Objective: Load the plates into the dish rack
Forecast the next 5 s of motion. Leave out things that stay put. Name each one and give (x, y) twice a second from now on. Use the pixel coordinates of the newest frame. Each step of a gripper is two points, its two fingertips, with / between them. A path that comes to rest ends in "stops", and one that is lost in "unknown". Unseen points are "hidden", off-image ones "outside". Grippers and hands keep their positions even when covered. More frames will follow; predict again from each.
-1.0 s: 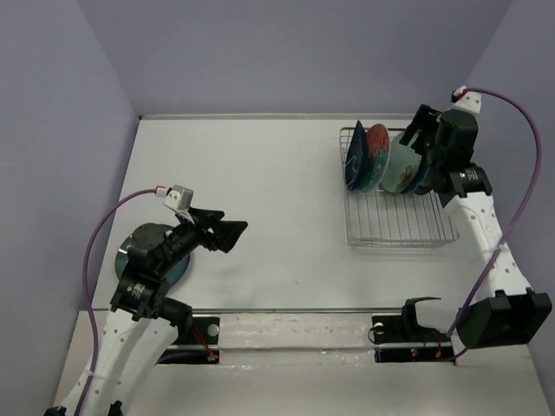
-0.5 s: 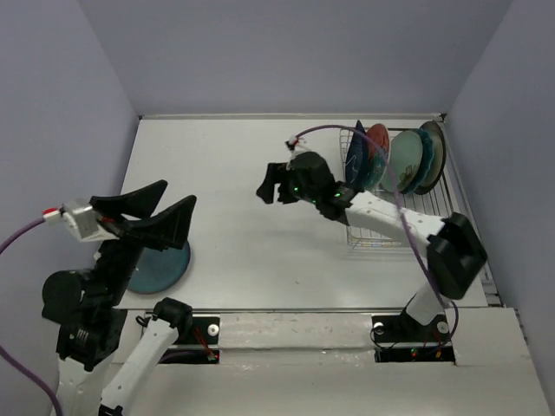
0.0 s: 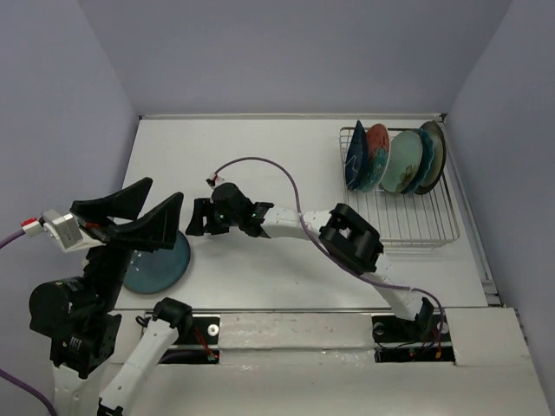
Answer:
dark teal round plate: (153, 259) (152, 259) (155, 260) (192, 235) (295, 136) (431, 112) (405, 134) (398, 148) (400, 147) (392, 155) (390, 158)
robot's left gripper: (151, 176)/(181, 189) (163, 175)/(192, 185) (164, 175)/(194, 185) (168, 179)/(197, 188) (183, 187)/(210, 195) (201, 202)/(228, 208) stops
robot's right gripper: (187, 232)/(203, 230) (176, 246)/(188, 247) (180, 260)/(180, 260) (211, 244)/(211, 244) (327, 139)/(328, 139) (443, 126)/(444, 126) (419, 148)/(420, 149) (414, 154)/(415, 154) (421, 150)/(422, 150) (409, 160)/(410, 160) (402, 148)/(422, 154)

